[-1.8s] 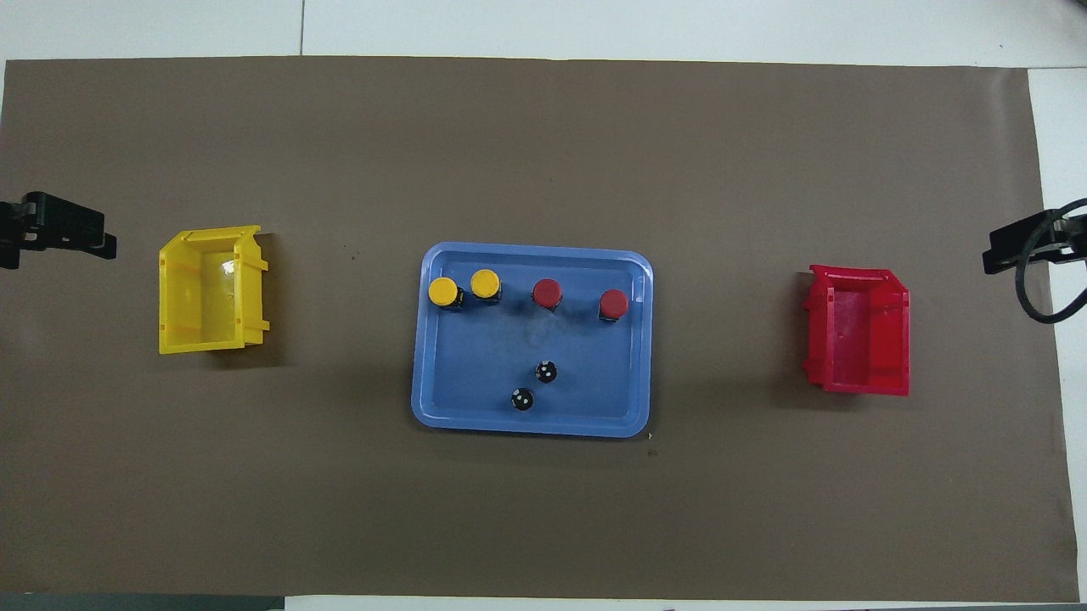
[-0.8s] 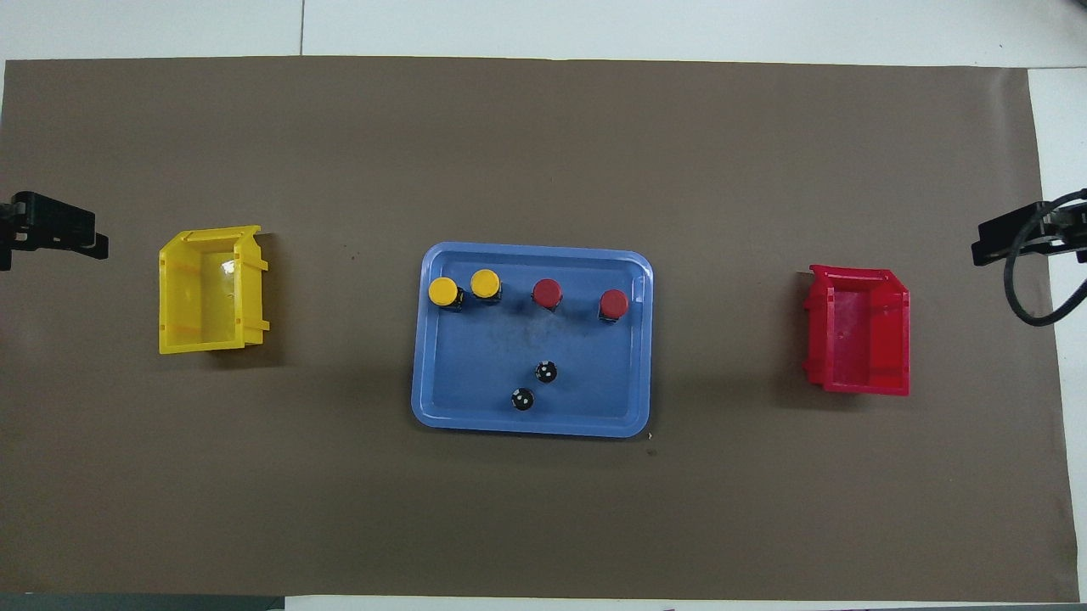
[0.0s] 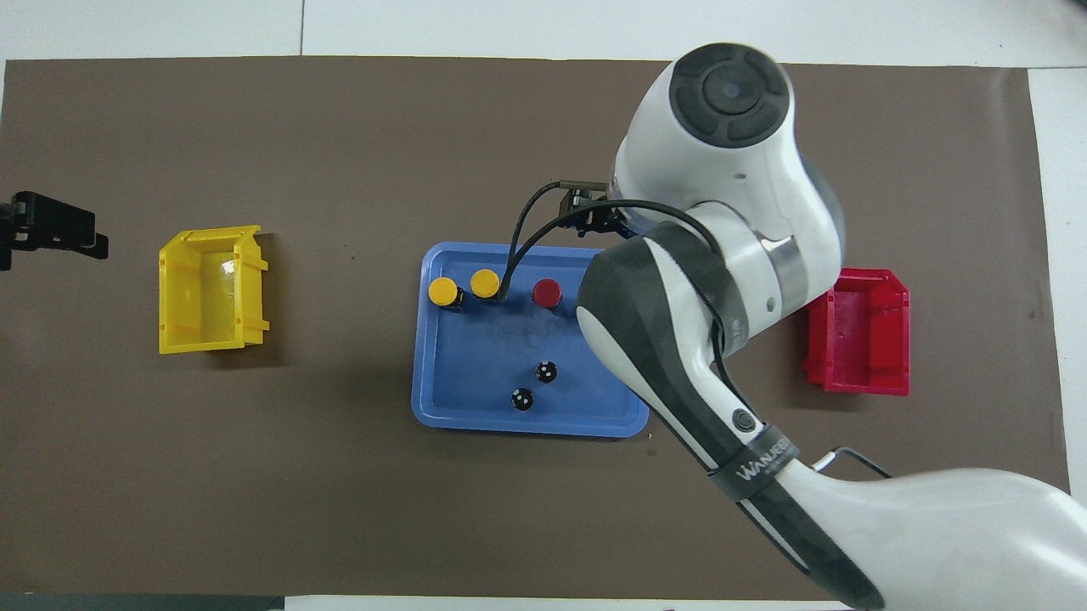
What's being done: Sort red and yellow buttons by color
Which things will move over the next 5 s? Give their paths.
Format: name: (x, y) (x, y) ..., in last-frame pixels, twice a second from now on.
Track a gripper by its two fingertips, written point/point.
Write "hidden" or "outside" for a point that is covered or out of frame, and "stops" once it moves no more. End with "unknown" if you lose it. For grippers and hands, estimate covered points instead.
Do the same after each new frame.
red button: hidden (613, 305) (613, 305) hidden hidden (779, 275) (877, 322) (876, 347) (867, 354) (858, 355) (856, 355)
robot's left gripper: (97, 247)/(5, 258) (97, 247)/(5, 258) (99, 251)/(8, 262) (100, 251)/(8, 262) (100, 251)/(8, 263) (124, 235)/(34, 245) (383, 247)/(309, 257) (454, 263)/(396, 272) (457, 283)/(406, 291) (455, 281)/(419, 288) (455, 280)/(428, 286)
robot's right gripper: (661, 237)/(588, 228) (646, 284)/(582, 278) (643, 298)/(587, 293) (629, 308)/(586, 304) (642, 288)/(614, 285) (801, 269)/(768, 268) (878, 325)/(849, 328) (895, 345)/(866, 349) (879, 349)/(852, 353) (870, 353)/(843, 357) (881, 346)/(839, 354)

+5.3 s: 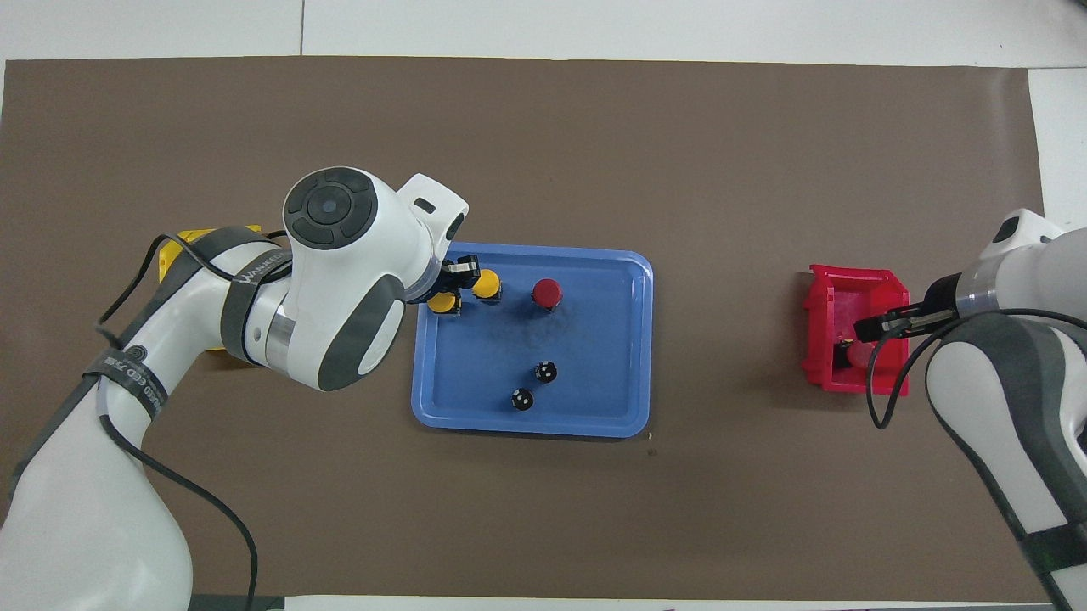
red button: (547, 294) (547, 294) (547, 294) hidden hidden hidden hidden (818, 259) (885, 282) (875, 300) (864, 307)
yellow button: (443, 300) (284, 270) (194, 258) (184, 272) (194, 294) (206, 315) stops
robot's left gripper: (451, 287)/(423, 293) (316, 258)/(283, 266) (178, 237)/(145, 243) (171, 255)/(140, 258) (196, 282)/(167, 285) (208, 301)/(180, 303) (210, 307)/(183, 309) (211, 301)/(175, 304) (160, 269)/(83, 270) (128, 253)/(35, 252) (402, 244)/(328, 250)
robot's right gripper: (906, 318)/(862, 327) (754, 270)/(698, 271) (602, 285)/(549, 280) (580, 293)/(530, 288) (577, 291)/(528, 287) (567, 294)/(536, 291) (614, 255)/(585, 252) (879, 253)/(845, 254) (891, 281)/(861, 284) (895, 294)/(866, 299) (876, 296)/(848, 301)

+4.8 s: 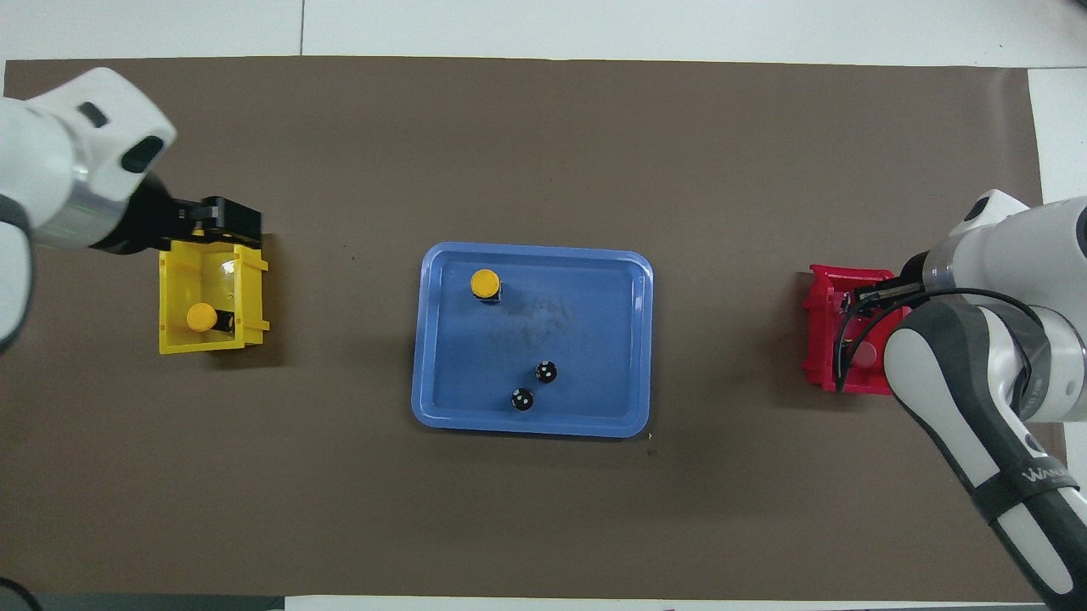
yellow button: (486, 285) (486, 285) (486, 285) (487, 287) (469, 278) (292, 237) (177, 233) (192, 249) (205, 264) stops
robot's left gripper: (273, 237)/(191, 240) (472, 259)/(405, 265) (514, 272)/(451, 279) (504, 278)/(468, 284) (485, 271)/(456, 278) (289, 220)/(257, 226) (174, 221)/(143, 223) (198, 241)/(169, 242) (211, 256)/(184, 258) (198, 245)/(150, 247) (152, 238)/(75, 240)
robot's right gripper: (885, 295)/(857, 300) (869, 304)/(842, 309) (887, 299)/(844, 307) (970, 270)/(906, 282) (1085, 272)/(991, 282) outside/(1025, 280) stops

